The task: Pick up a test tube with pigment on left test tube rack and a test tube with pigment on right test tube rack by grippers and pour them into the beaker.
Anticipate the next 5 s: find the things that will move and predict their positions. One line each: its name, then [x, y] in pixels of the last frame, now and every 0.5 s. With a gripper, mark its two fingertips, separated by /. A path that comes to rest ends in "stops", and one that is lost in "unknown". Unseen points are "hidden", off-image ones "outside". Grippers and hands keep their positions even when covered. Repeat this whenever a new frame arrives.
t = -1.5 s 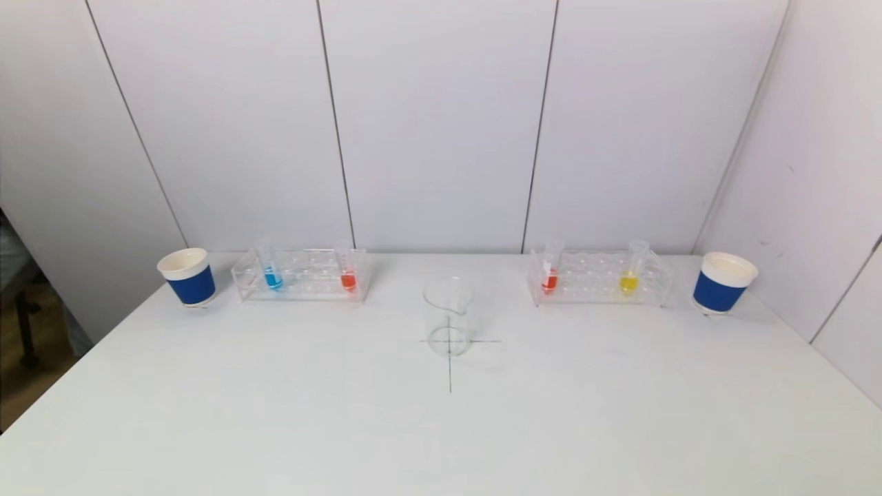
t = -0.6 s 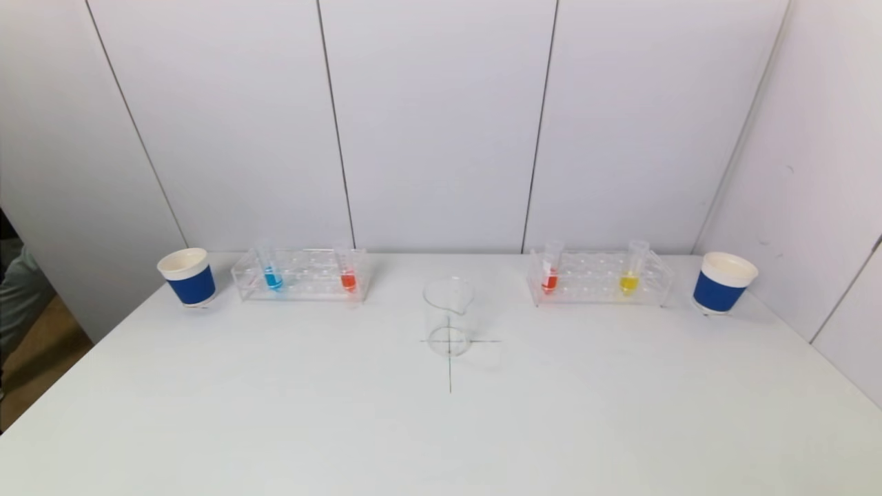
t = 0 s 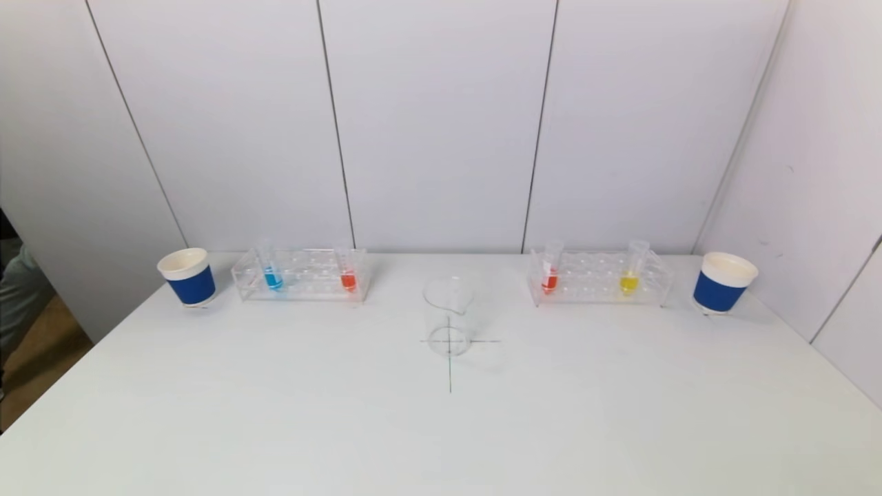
robot's right gripper: outside outside outside [823, 199]/outside [662, 215]/[730, 200] [587, 239]/[648, 225] [555, 270]/[609, 258] [552, 268]/[605, 259] [548, 272]/[601, 264] [543, 262]/[595, 256] [543, 258]/[594, 256]

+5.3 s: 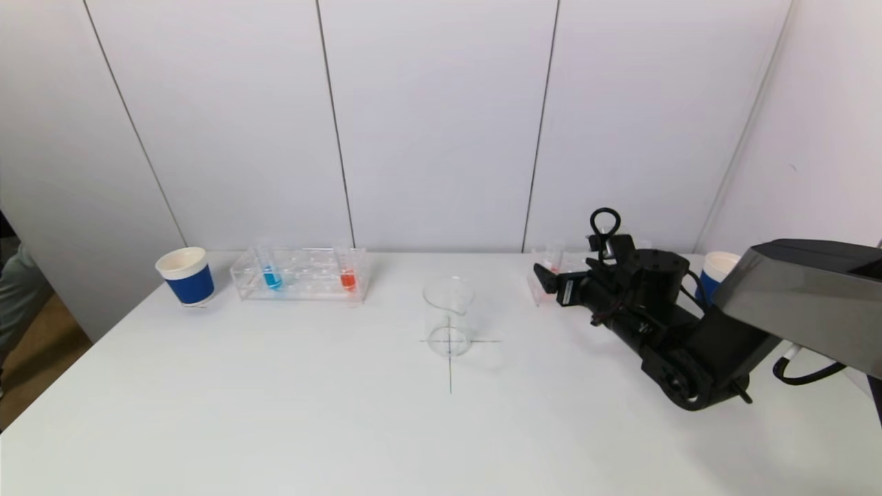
robot's right gripper: [542, 261]/[592, 259] [536, 258]/[587, 256] [536, 250]/[586, 249] [535, 247]/[585, 245] [536, 249]/[586, 248] [538, 251]/[587, 251] [537, 251]/[586, 251] [536, 248]/[586, 248] stops

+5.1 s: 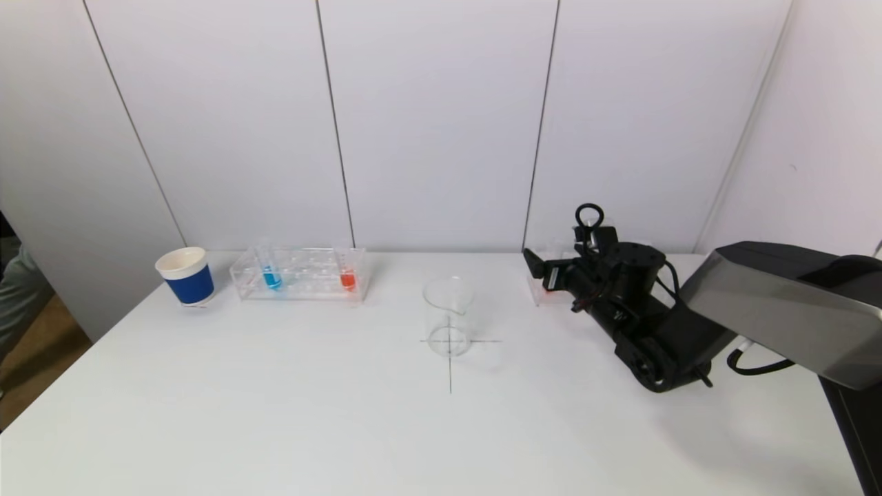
test tube with red pigment: [551, 269] [551, 269] [552, 268] [553, 267] [554, 261] [560, 240] [571, 207] [575, 176] [560, 165] [529, 171] [508, 184]
robot's right gripper: [532, 245]/[581, 245] [535, 244]/[579, 244] [551, 243]/[564, 243] [551, 243]/[563, 243] [552, 239]/[564, 239] [557, 219]/[570, 219] [568, 183]/[582, 182] [574, 147]/[590, 142] [546, 139]/[562, 130] [512, 153]/[527, 143] [491, 169]/[503, 157]

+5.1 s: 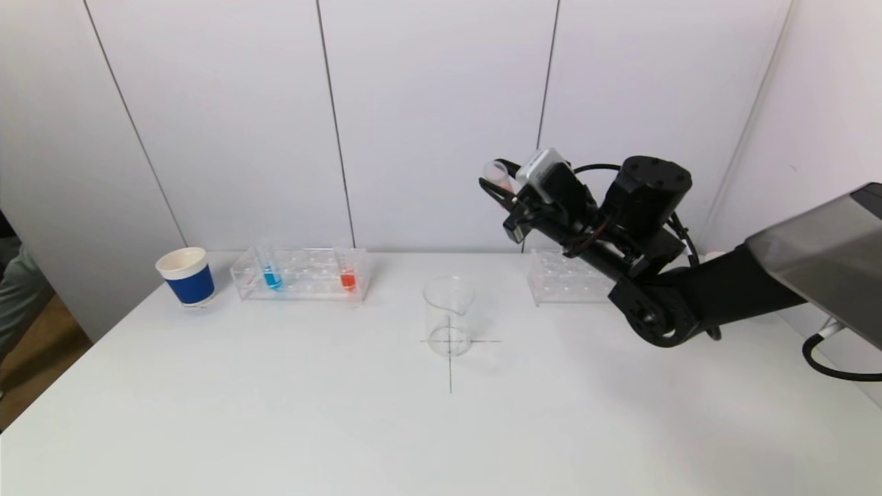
test tube with red pigment: [506, 186] [504, 198] [496, 207] [487, 218] [483, 224] [482, 225] [477, 229] [470, 234] stops
robot's right gripper: [489, 171]/[501, 159] [489, 189]/[499, 176] [484, 199]/[494, 185] [474, 213]/[482, 199] [469, 218]/[477, 204] [470, 221]/[477, 207] [465, 226]/[471, 211] [456, 232]/[462, 217] [455, 236]/[460, 222] stops

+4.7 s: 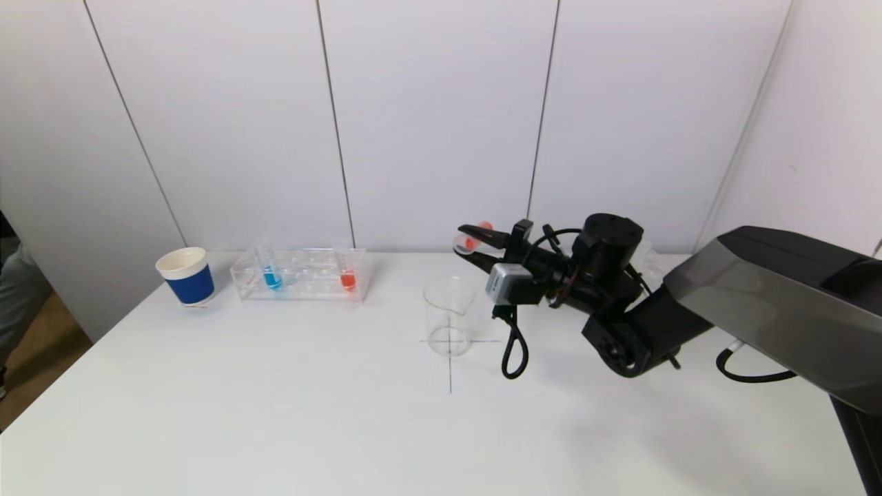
robot's right gripper: [459, 238]/[464, 224] [460, 241]/[465, 227] [461, 243]/[465, 230] [464, 245]/[466, 232] [462, 246]/[464, 234] [463, 246]/[464, 233] [465, 247]/[465, 234] [468, 248]/[467, 236] [469, 248]/[468, 235] [467, 251]/[465, 238] [460, 255]/[458, 243]

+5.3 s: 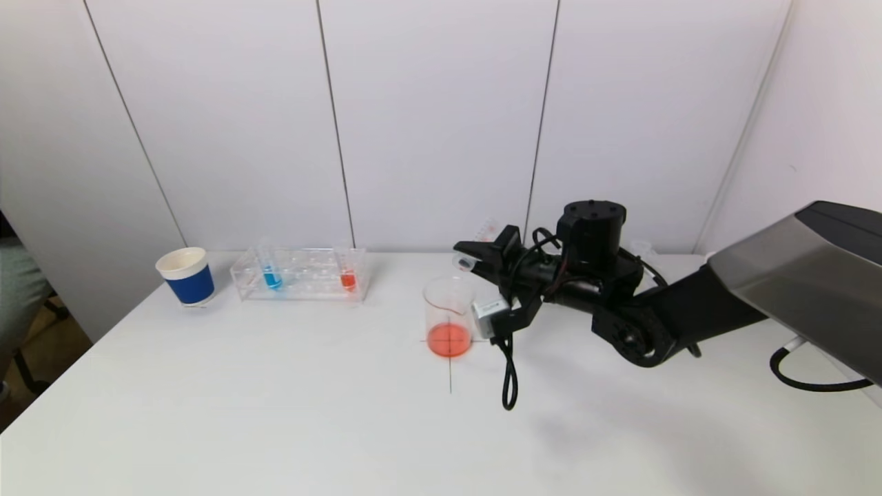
test tube with red pigment: [475, 247] [473, 247] [473, 244] [478, 228] [491, 202] [519, 191] [553, 176] [604, 161] [652, 165] [701, 172] [729, 178]
robot's right gripper: [462, 254]/[459, 242] [461, 253]/[457, 242] [460, 254]/[455, 244] [459, 236]/[457, 224] [478, 188]/[485, 173] [506, 167]/[519, 155] [549, 144]/[566, 136] [600, 126]/[618, 123] [653, 133]/[671, 132] [699, 141]/[718, 142] [752, 154]/[770, 157]

